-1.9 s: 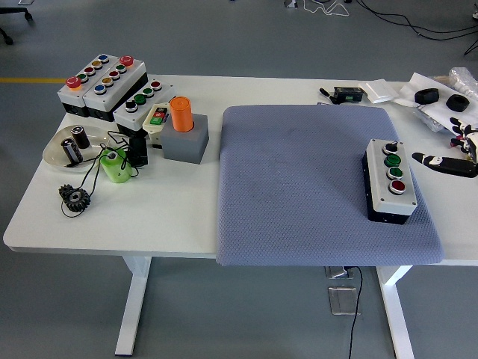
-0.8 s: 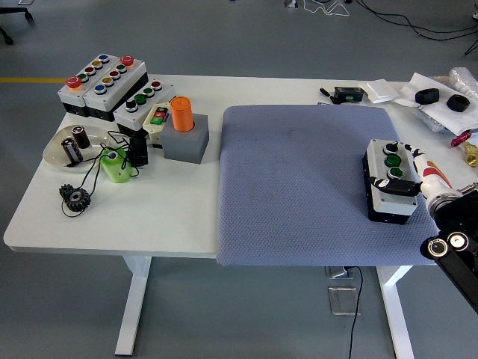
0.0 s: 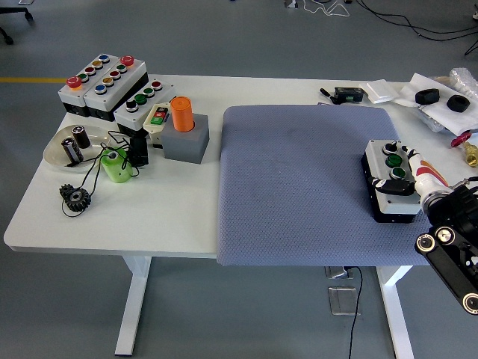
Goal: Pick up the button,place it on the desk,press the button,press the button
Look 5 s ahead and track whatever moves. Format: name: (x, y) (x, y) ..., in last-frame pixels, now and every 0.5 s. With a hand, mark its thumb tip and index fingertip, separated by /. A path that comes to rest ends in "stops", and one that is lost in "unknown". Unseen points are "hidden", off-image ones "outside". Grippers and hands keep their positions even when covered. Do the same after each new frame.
white four-button control box: (390, 181) (392, 184) (394, 185) (400, 178) (406, 175) (405, 163) (381, 146) (349, 158) (333, 172) (321, 186) (323, 195)
five-fingered robot hand: (370, 180)/(403, 147) (373, 189)/(406, 154) (377, 192)/(408, 155) (387, 183)/(415, 151) (392, 179)/(417, 147) (392, 170)/(414, 136) (373, 157)/(387, 117) (347, 173)/(345, 129) (336, 192)/(325, 145) (326, 207)/(308, 161) (328, 213)/(307, 172)

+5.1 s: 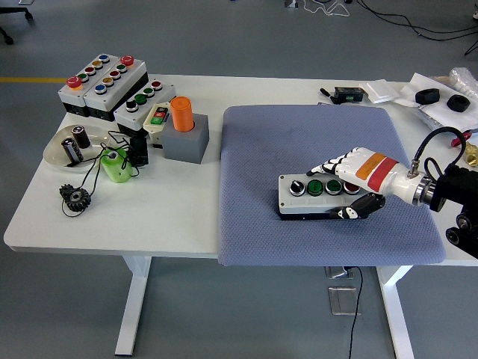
white four-button control box: (323, 196) (336, 197) (347, 196) stops
five-fingered robot hand: (329, 214)/(307, 174) (343, 214)/(321, 174) (354, 206)/(334, 161) (370, 180)/(356, 133) (387, 167)/(381, 139) (386, 184)/(380, 177) (385, 190)/(380, 182) (384, 189)/(378, 181) (378, 187)/(366, 173) (367, 192)/(362, 183) (370, 189)/(359, 175)

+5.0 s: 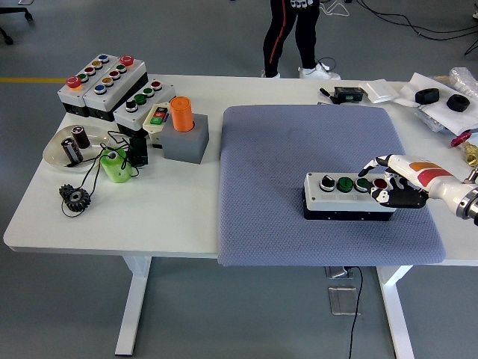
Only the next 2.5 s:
five-fingered robot hand: (370, 189)/(359, 175) (395, 138)/(386, 135) outside outside outside outside

